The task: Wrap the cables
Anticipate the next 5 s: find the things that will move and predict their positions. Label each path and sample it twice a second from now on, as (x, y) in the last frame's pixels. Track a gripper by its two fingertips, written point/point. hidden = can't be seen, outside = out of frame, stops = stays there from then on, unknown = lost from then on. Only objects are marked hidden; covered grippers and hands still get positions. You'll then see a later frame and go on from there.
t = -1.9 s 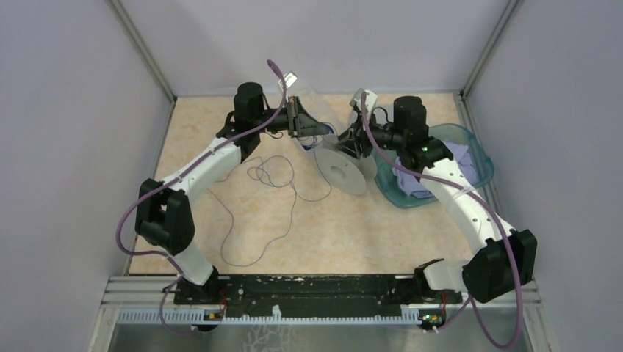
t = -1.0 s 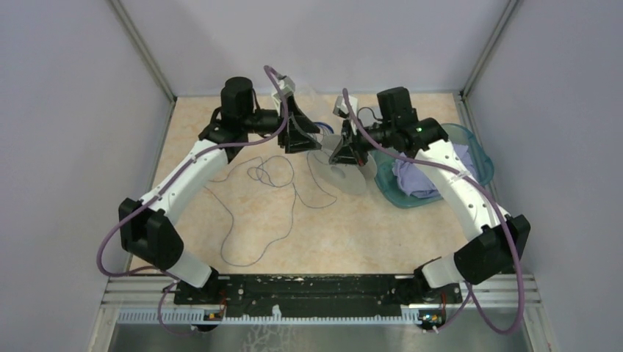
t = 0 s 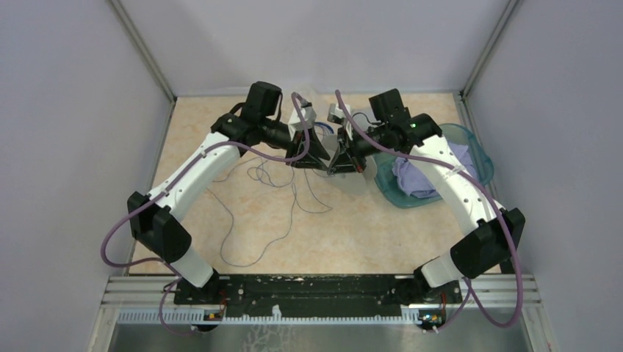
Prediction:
robot's left gripper: (330, 159)/(328, 168) (328, 166)/(328, 169) (327, 165)/(327, 165) (316, 142)/(316, 142) (318, 142)/(318, 142) (318, 142)/(318, 142) (319, 140)/(319, 140) (313, 141)/(313, 141) (306, 135)/(306, 135) stops
robot's right gripper: (327, 172)/(327, 172) (327, 172)/(327, 172) (328, 168)/(329, 165) (357, 163)/(369, 150) (329, 159)/(337, 144) (331, 136)/(331, 136) (353, 120)/(353, 120) (406, 122)/(408, 121) (368, 157)/(381, 145) (364, 149)/(377, 137) (369, 163)/(372, 160)

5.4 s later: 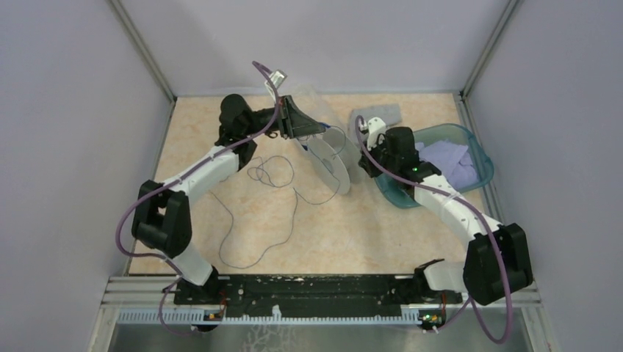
white translucent spool: (333, 159) (336, 157) (338, 156) (340, 156) (343, 160) (345, 163) (346, 163) stops
robot's left gripper: (324, 127)/(324, 127) (336, 124)/(336, 124) (333, 123)/(333, 123) (331, 124)/(331, 124) (332, 123)/(332, 123) (333, 126)/(333, 126) (334, 131)/(334, 131) (334, 132)/(334, 132) (334, 132)/(334, 132) (336, 132)/(336, 132) (339, 136)/(339, 136)
robot's right gripper: (361, 162)/(361, 162) (361, 161)/(361, 161) (361, 160)/(361, 160) (357, 154)/(360, 152) (346, 149)/(355, 146) (348, 146)/(351, 145) stops

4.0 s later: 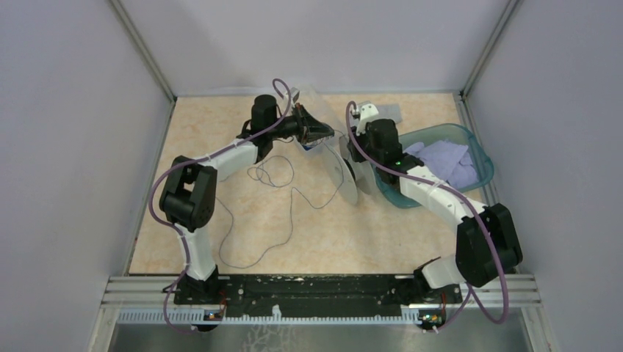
robot's left gripper: (334, 132)/(334, 132) (336, 133)/(336, 133) (339, 136)/(339, 136) (340, 138)/(340, 138) (341, 139)/(341, 139) (342, 141)/(342, 141) (346, 147)/(346, 147) stops

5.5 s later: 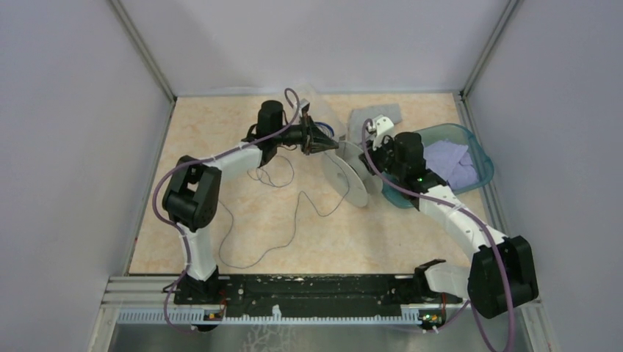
white translucent spool: (354, 172) (350, 165) (351, 164) (351, 163) (354, 164) (354, 165) (353, 165) (353, 165) (353, 165) (350, 167) (353, 144)
robot's left gripper: (339, 145)/(339, 145) (339, 123)/(339, 123) (336, 129)/(336, 129) (337, 133)/(337, 133) (337, 140)/(337, 140) (342, 148)/(342, 148) (343, 147)/(343, 147) (342, 149)/(342, 149) (333, 146)/(333, 146) (329, 139)/(330, 134) (295, 127)/(298, 135)
robot's right gripper: (360, 155)/(363, 154) (359, 150)/(359, 150) (353, 142)/(356, 141) (347, 144)/(357, 141) (350, 148)/(359, 145) (351, 149)/(358, 147) (355, 148)/(358, 147) (357, 147)/(358, 147) (356, 146)/(357, 146) (355, 148)/(356, 148) (361, 122)/(361, 121)

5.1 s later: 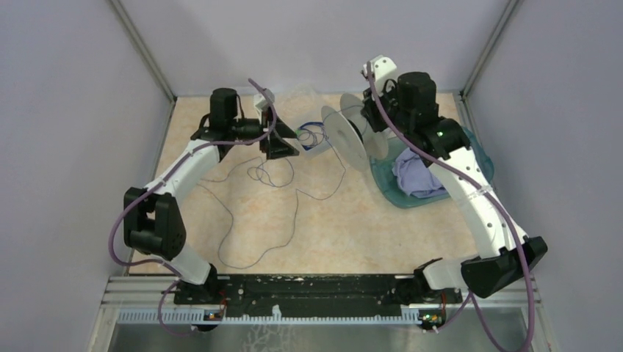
white translucent spool: (354, 134) (356, 133) (359, 132) (365, 143) (368, 159) (360, 156) (344, 133) (364, 100) (376, 86) (383, 97) (377, 113)
thin blue cable: (274, 192) (274, 192) (274, 193) (273, 185) (271, 161) (270, 160) (270, 164) (280, 171) (285, 177) (286, 197) (288, 198)
robot's left gripper: (297, 136)/(299, 152) (319, 177)/(314, 199) (319, 198)/(318, 201) (298, 169)/(298, 169) (260, 109)/(260, 109) (254, 111)/(254, 111) (270, 129)/(270, 129) (282, 152)/(282, 152) (296, 176)/(296, 176) (321, 200)/(321, 200) (349, 201)/(349, 201)
robot's right gripper: (363, 111)/(364, 110) (365, 107)/(366, 106) (368, 109)/(368, 108) (375, 121)/(376, 120) (374, 135)/(375, 134) (366, 128)/(367, 128) (352, 108)/(352, 108) (381, 78)/(382, 78) (397, 68)/(398, 68) (400, 80)/(401, 80) (392, 94)/(393, 94)

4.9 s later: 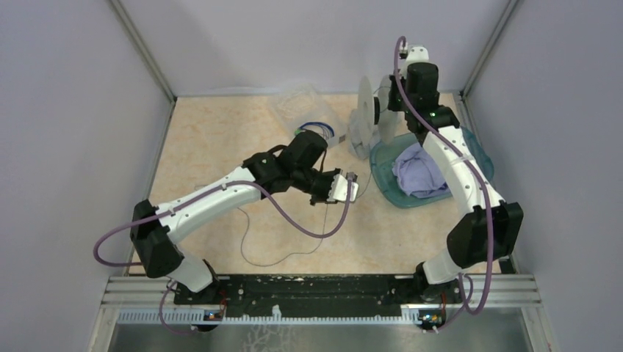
white translucent spool: (377, 111) (376, 128) (370, 136) (361, 143) (354, 140) (346, 128) (351, 116) (355, 104) (365, 95) (375, 93) (374, 113)
thin blue cable: (288, 198) (285, 193) (282, 183) (277, 168) (276, 168) (275, 172) (278, 178) (281, 183) (287, 186) stops
robot's left gripper: (347, 202)/(347, 202) (355, 184)/(355, 184) (340, 133)/(340, 133) (316, 101)/(316, 101) (291, 99)/(291, 99) (292, 118)/(292, 118) (305, 137)/(305, 137) (322, 143)/(325, 148) (331, 167)/(333, 172) (348, 183)/(348, 183) (371, 180)/(371, 180)
robot's right gripper: (392, 93)/(392, 93) (386, 110)/(386, 109) (380, 118)/(381, 118) (369, 125)/(370, 125) (360, 127)/(361, 126) (359, 107)/(360, 107) (364, 95)/(364, 95) (372, 86)/(373, 86) (387, 76)/(388, 77) (401, 74)/(402, 74) (394, 97)/(395, 98)

